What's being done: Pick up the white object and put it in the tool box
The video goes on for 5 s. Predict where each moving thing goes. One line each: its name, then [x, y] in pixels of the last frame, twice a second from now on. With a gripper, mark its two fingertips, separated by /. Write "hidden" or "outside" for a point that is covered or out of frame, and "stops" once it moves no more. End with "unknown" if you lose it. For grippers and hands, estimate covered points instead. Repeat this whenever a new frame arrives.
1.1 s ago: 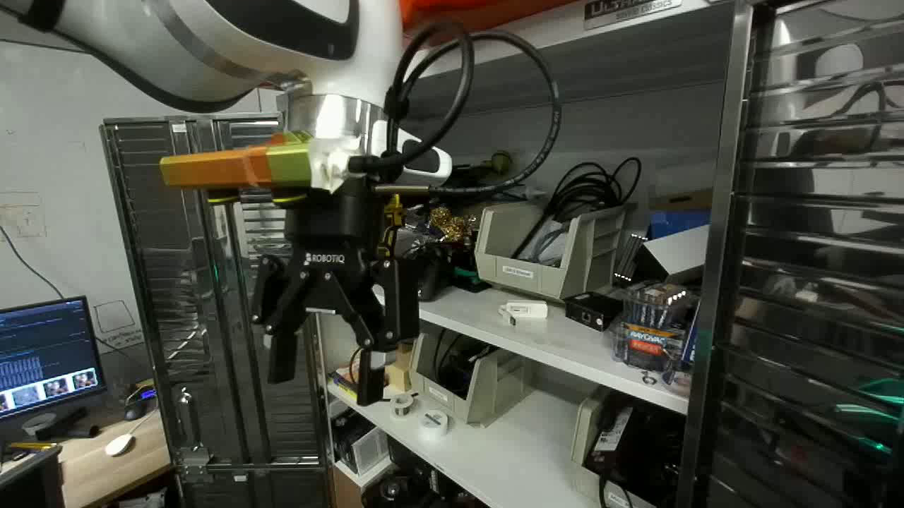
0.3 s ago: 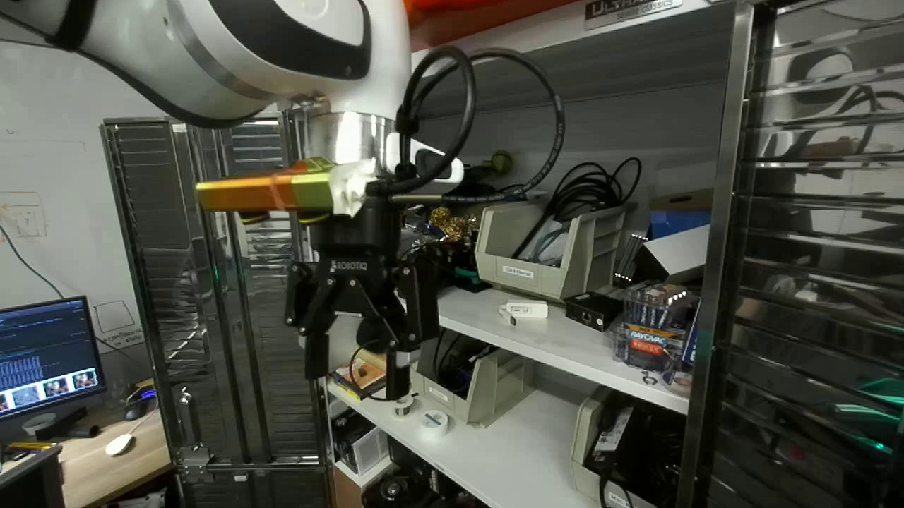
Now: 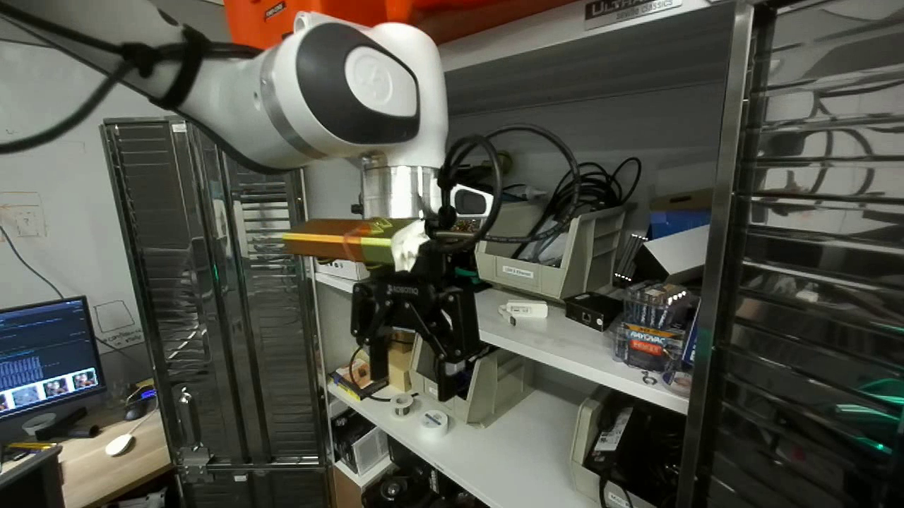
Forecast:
gripper: [447, 397]/[383, 379] [513, 355]/[462, 341] [527, 318]/[484, 306] [528, 324]/[485, 311] [529, 326]/[486, 313] [533, 315]/[493, 300] [526, 322]/[490, 306] [524, 313]/[488, 300] [536, 321]/[499, 311] [544, 322]/[512, 316] [531, 318]/[521, 316]

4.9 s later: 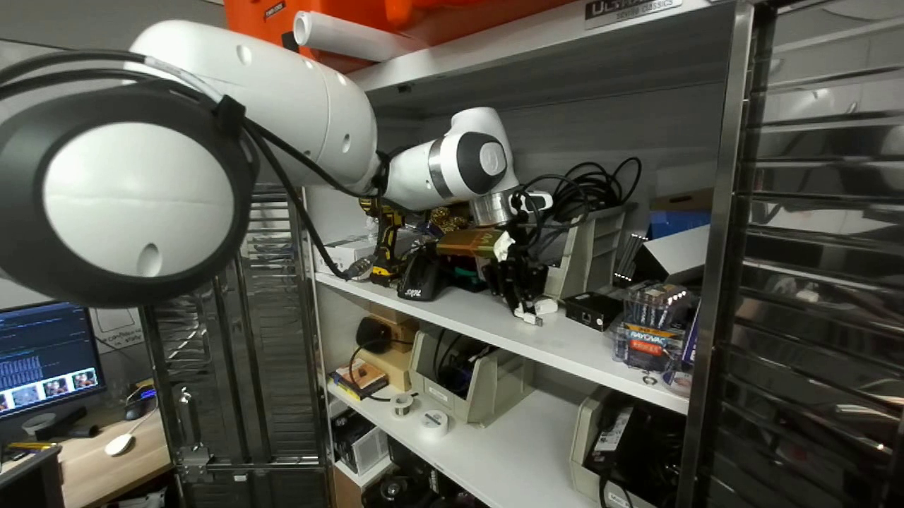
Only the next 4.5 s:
white plastic adapter: [535, 310] [520, 312] [505, 314] [489, 313] [492, 289] [520, 245] [541, 211] [543, 229] [547, 258] [547, 258]
gripper: [532, 319]/[520, 316] [522, 317]/[513, 315] [489, 302]/[480, 300] [481, 327]/[471, 326] [484, 304]/[475, 304] [522, 261]/[513, 262] [543, 225]/[535, 225] [544, 225]/[533, 226] [550, 200]/[523, 202] [528, 221]/[497, 224]

